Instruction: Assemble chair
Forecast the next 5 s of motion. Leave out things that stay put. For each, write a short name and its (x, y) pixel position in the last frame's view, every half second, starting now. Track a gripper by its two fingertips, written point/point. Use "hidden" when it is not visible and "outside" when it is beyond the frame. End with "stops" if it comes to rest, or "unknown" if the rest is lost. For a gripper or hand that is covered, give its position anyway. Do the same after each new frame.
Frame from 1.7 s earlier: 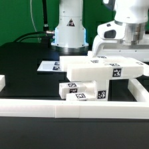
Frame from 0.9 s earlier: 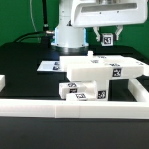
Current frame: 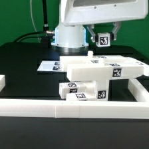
white cube nut with tags: (103, 40) (102, 46) (102, 50) (102, 52) (103, 52) (103, 52) (104, 52) (104, 53) (102, 54) (102, 54) (99, 54)
gripper: (98, 41)/(109, 40) (96, 45)/(108, 44) (95, 51)/(107, 50) (97, 54)/(109, 52) (97, 54)/(109, 53) (97, 55)/(110, 53) (99, 54)/(111, 53) (98, 54)/(110, 53) (98, 56)/(110, 55) (96, 57)/(109, 56) (87, 55)/(115, 52)

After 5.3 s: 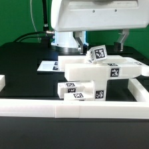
gripper: (86, 53)/(115, 51) (83, 55)/(112, 52) (92, 55)/(104, 54) (91, 56)/(104, 55) (87, 56)/(100, 56) (87, 57)/(97, 57) (87, 57)/(95, 58) (86, 57)/(96, 59) (87, 55)/(105, 58) (91, 55)/(110, 58) (88, 57)/(113, 58)

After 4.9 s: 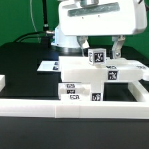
gripper: (89, 56)/(112, 58) (86, 57)/(114, 57) (82, 60)/(113, 57) (81, 61)/(109, 58) (89, 60)/(101, 58) (90, 60)/(102, 60) (88, 60)/(101, 61) (85, 59)/(113, 59) (82, 60)/(113, 58) (80, 61)/(110, 58) (84, 60)/(112, 56)

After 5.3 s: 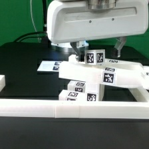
white cube nut with tags: (95, 57) (99, 58) (98, 58) stops
gripper: (84, 61)/(112, 57) (91, 60)/(104, 58) (91, 59)/(104, 59) (94, 59)/(105, 61) (85, 59)/(113, 61) (81, 60)/(112, 59) (81, 64)/(108, 59) (88, 63)/(105, 60) (90, 62)/(103, 62) (91, 62)/(103, 63) (89, 61)/(106, 63)

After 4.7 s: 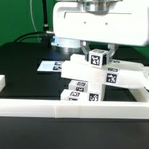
gripper: (93, 61)/(104, 63) (84, 61)/(113, 63) (83, 61)/(113, 59) (82, 64)/(108, 59) (90, 62)/(100, 60) (89, 62)/(101, 61) (89, 62)/(101, 62) (90, 61)/(100, 63) (87, 59)/(108, 62) (82, 61)/(113, 62) (83, 63)/(114, 61)

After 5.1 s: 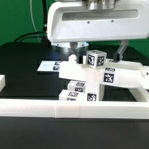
white cube nut with tags: (96, 59) (96, 59) (97, 59) (98, 59) (100, 59) (102, 60) stops
white chair assembly: (101, 77) (101, 77) (102, 76) (103, 76) (104, 76) stops
gripper: (83, 63)/(113, 61) (85, 63)/(110, 61) (91, 63)/(104, 61) (91, 62)/(105, 62) (93, 62)/(105, 64) (94, 62)/(104, 64) (93, 62)/(100, 65) (90, 59)/(113, 63) (86, 59)/(116, 59) (90, 61)/(122, 59) (86, 62)/(115, 60)

